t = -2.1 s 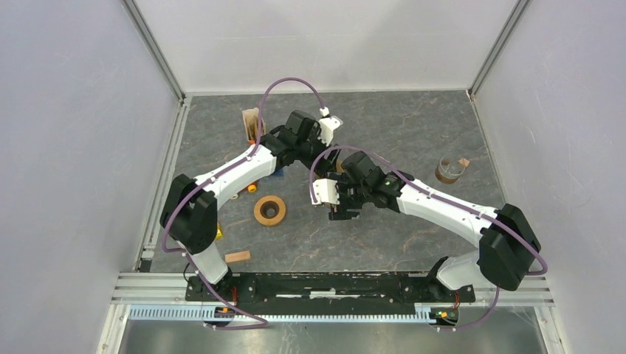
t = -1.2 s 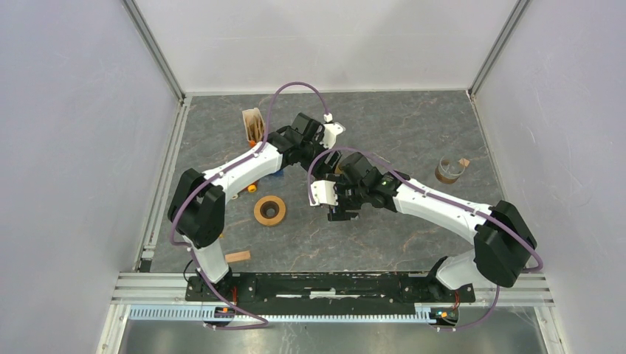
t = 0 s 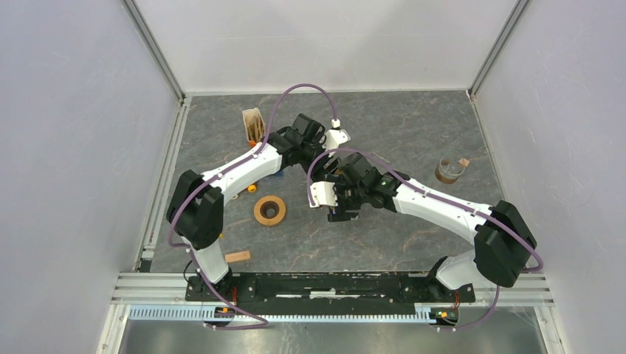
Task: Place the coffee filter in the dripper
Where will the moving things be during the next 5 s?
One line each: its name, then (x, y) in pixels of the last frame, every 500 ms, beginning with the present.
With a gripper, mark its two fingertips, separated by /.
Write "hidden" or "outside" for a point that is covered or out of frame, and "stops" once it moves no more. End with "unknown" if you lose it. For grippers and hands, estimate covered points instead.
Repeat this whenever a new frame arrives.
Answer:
glass cup with brown band: (449, 170) (449, 170) (449, 170) (449, 170) (449, 170) hidden hidden (449, 170) (438, 168) (409, 164) (391, 162)
robot's left gripper: (319, 164)/(329, 180) (318, 161)/(330, 179) (318, 155)/(330, 175) (317, 148)/(331, 169) (305, 132)/(322, 154) (276, 134)/(296, 150) (271, 138)/(292, 154) (272, 139)/(292, 155) (271, 139)/(292, 155) (260, 138)/(283, 151) (246, 142)/(270, 153)
robot's right gripper: (338, 214)/(335, 189) (340, 213)/(337, 188) (339, 208)/(336, 181) (340, 207)/(338, 180) (343, 201)/(343, 172) (369, 186)/(380, 161) (425, 161)/(447, 145) (438, 175)/(455, 163) (436, 173)/(439, 171) (395, 168)/(395, 168) (386, 167)/(386, 167)

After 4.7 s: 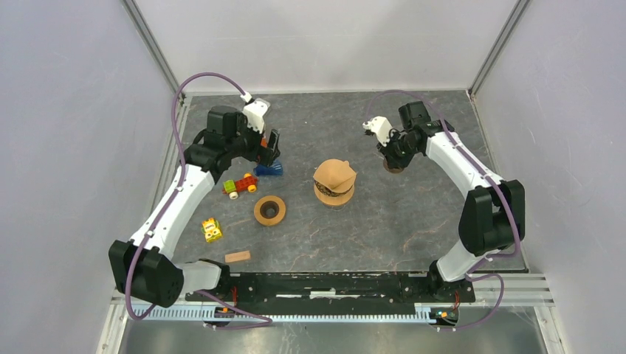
wooden ring with dark centre: (269, 210) (269, 210) (269, 210) (269, 210) (269, 210) (274, 185) (316, 140) (357, 127) (381, 148) (378, 153) (383, 154)
robot's left gripper: (255, 140)/(278, 152) (241, 144)/(265, 153) (249, 162)/(268, 173) (261, 186)/(272, 204) (263, 199)/(269, 211) (268, 181)/(272, 188) (301, 95)/(308, 101) (351, 120)/(357, 126) (374, 137)/(381, 143) (372, 146)/(378, 152) (375, 149)/(382, 156)
robot's right gripper: (389, 166)/(390, 165) (383, 168)/(383, 168) (380, 169)/(389, 153) (386, 158)/(397, 139) (387, 162)/(399, 143) (391, 161)/(404, 142) (401, 156)/(418, 138) (389, 161)/(402, 139) (391, 162)/(404, 139) (391, 180)/(397, 154) (381, 184)/(381, 157)

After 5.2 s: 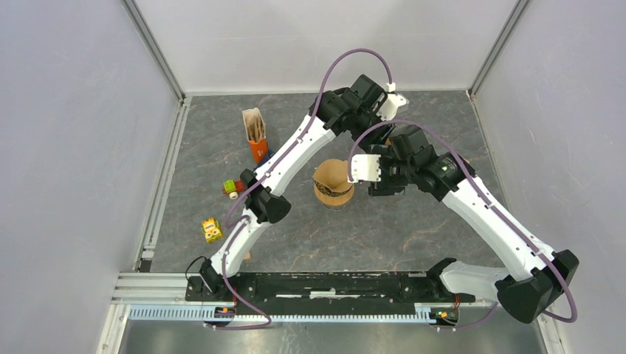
robot's left gripper: (375, 148)/(381, 154) (375, 149)/(382, 156) (375, 148)/(381, 155) (363, 130)/(378, 146) (343, 120)/(361, 138) (284, 135)/(307, 155) (258, 139)/(282, 154) stops
robot's right gripper: (383, 183)/(383, 157) (382, 178)/(382, 162) (382, 176)/(381, 165) (387, 184)/(387, 173) (393, 181)/(393, 170) (392, 169)/(393, 158) (387, 166)/(389, 156) stops

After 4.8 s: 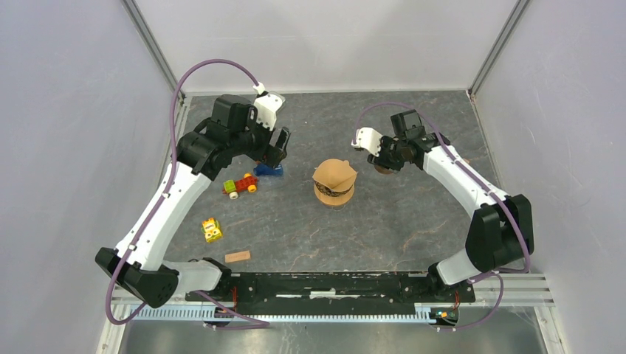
blue cone dripper: (269, 166) (269, 166) (269, 166) (269, 166) (268, 167) (272, 167) (280, 157) (309, 114) (370, 119) hidden (389, 136)
robot's left gripper: (261, 138)/(285, 154) (261, 138)/(285, 154) (258, 137)/(282, 151) (255, 149)/(275, 159) (257, 157)/(274, 165) (264, 164)/(269, 167) (271, 153)/(272, 153) (302, 107)/(303, 107) (367, 113)/(368, 113) (381, 137)/(381, 137) (385, 141)/(385, 141)
robot's right gripper: (382, 166)/(385, 157) (384, 169)/(387, 159) (383, 174)/(389, 156) (385, 163)/(393, 143) (385, 164)/(393, 144) (385, 164)/(393, 144) (385, 164)/(394, 144) (386, 161)/(395, 140) (392, 163)/(401, 141) (398, 167)/(405, 145) (393, 170)/(398, 147)

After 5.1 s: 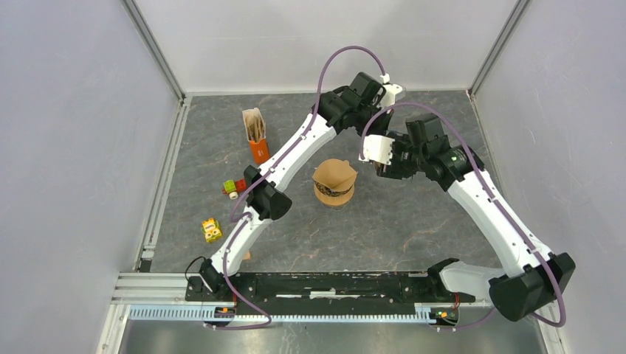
robot's right gripper: (393, 167)/(396, 146) (394, 164)/(396, 150) (391, 159)/(391, 157) (395, 154)/(395, 154) (398, 154)/(398, 154) (395, 153)/(395, 153) (394, 155)/(394, 155) (392, 157)/(392, 157) stops

